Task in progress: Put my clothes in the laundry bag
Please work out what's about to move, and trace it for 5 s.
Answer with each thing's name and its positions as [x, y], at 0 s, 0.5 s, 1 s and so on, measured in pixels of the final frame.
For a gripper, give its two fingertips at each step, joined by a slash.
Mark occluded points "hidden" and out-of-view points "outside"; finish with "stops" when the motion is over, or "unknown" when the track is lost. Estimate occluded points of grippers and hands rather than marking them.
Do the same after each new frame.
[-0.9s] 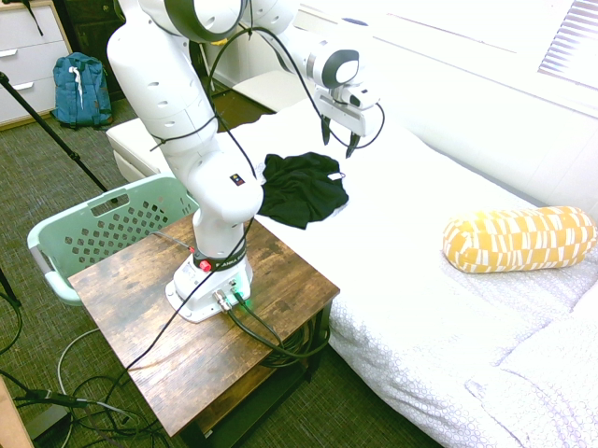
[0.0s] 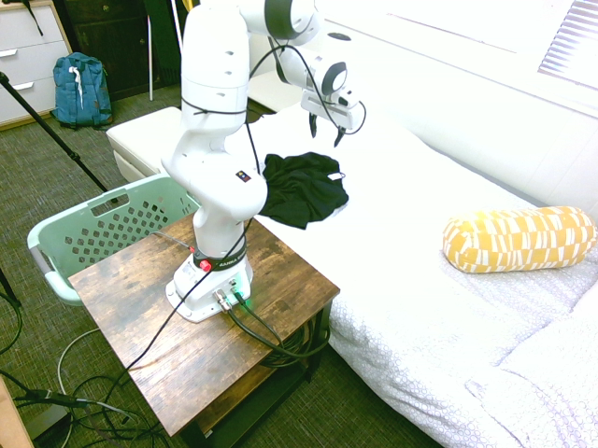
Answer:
black garment: [300, 189] [300, 189] [300, 189] [300, 189] [300, 189] [300, 189] [300, 189] [280, 180] [258, 169] [184, 180] [111, 220]
robot gripper: [313, 138]/[335, 147] [304, 164]/[324, 173] [292, 179]/[313, 190] [291, 185]/[310, 197] [296, 190]/[305, 196] [299, 192]/[303, 195] [299, 191]/[303, 193] [267, 164]/[271, 166] [230, 133]/[235, 135] [152, 145]/[157, 145] [112, 167]/[118, 167]

